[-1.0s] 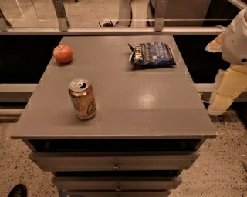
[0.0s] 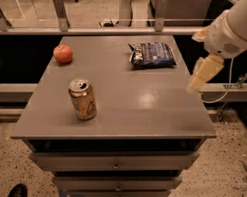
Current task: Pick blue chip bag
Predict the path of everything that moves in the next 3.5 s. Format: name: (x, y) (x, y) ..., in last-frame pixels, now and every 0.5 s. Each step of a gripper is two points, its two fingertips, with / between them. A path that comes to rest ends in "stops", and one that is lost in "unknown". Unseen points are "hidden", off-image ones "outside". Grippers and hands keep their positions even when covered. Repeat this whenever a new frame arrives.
blue chip bag: (152, 55) (152, 55) (152, 55) (152, 55) (152, 55) (152, 55) (151, 53) (151, 44)
robot gripper with yellow fingers: (191, 90)/(193, 38) (170, 70)/(182, 29) (161, 63)/(176, 29) (157, 63)/(172, 35) (155, 63)/(166, 42) (154, 61)/(160, 47) (156, 56)/(159, 48) (156, 46)/(159, 37)

